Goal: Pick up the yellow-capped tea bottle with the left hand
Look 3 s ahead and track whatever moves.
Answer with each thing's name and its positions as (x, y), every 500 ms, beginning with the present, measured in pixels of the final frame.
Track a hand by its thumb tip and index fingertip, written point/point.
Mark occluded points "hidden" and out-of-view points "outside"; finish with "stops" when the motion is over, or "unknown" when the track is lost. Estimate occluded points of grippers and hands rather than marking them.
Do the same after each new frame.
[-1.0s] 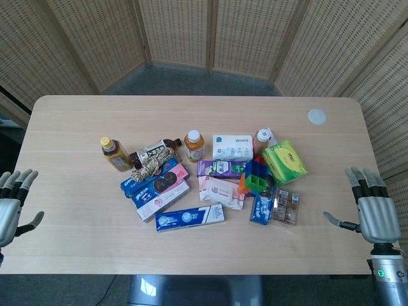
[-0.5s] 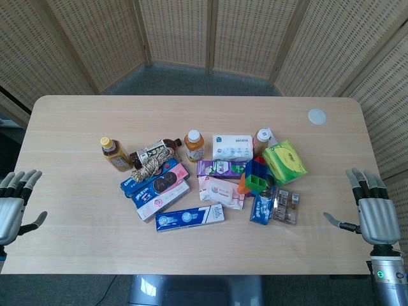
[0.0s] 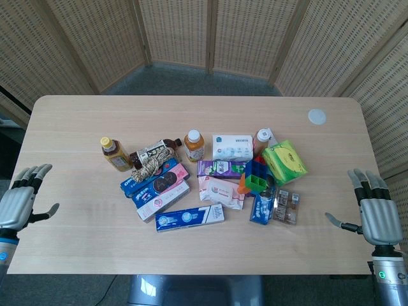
yellow-capped tea bottle: (117, 155) (117, 155) (117, 155) (117, 154) (110, 152) (89, 140) (78, 136)
left robot hand: (58, 204)/(52, 166) (96, 185)/(89, 150) (113, 171)/(104, 140) (122, 164)/(115, 135) (114, 158)/(106, 138) (95, 145)/(84, 128) (85, 141)/(73, 123)
right robot hand: (326, 214)/(349, 171) (334, 215)/(361, 173) (342, 217)/(372, 175) (346, 216)/(376, 175) (341, 215)/(371, 173) (332, 214)/(358, 173) (333, 215)/(360, 174)

